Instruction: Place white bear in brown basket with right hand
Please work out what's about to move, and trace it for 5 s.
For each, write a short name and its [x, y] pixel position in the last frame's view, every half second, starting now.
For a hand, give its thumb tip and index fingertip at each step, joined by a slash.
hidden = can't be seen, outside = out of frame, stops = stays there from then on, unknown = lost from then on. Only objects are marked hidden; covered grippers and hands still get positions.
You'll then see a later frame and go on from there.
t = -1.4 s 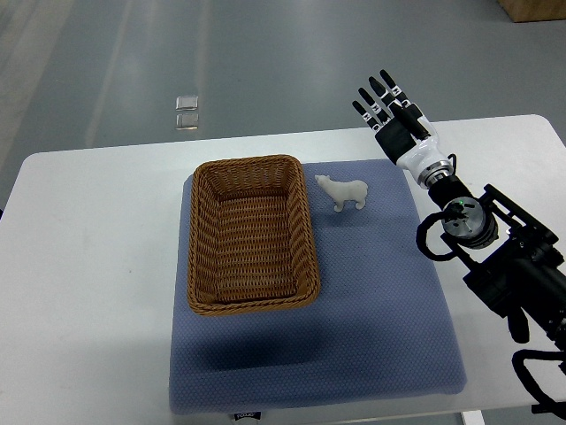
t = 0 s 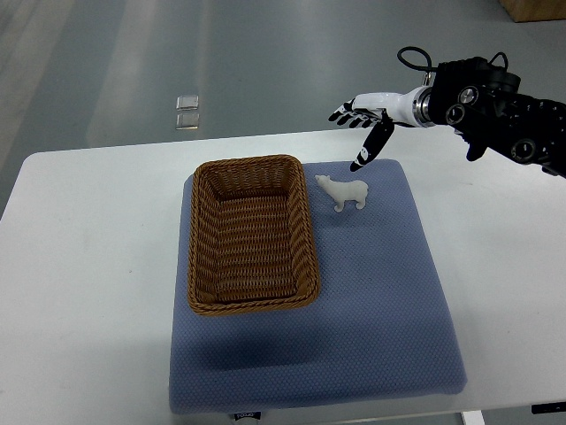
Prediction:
white toy bear: [343, 192] [343, 192] [343, 192] [342, 166] [330, 135] [277, 161] [224, 188] [224, 204] [235, 217] stops
black and white robot hand: [353, 168]/[331, 119] [348, 196]/[330, 148] [346, 203]/[331, 169] [345, 175]/[334, 150] [335, 145]/[326, 120] [282, 171]/[272, 146] [230, 197]/[219, 171] [232, 214]/[219, 187] [245, 225]/[229, 192] [273, 199]/[253, 146] [344, 143]/[328, 100]

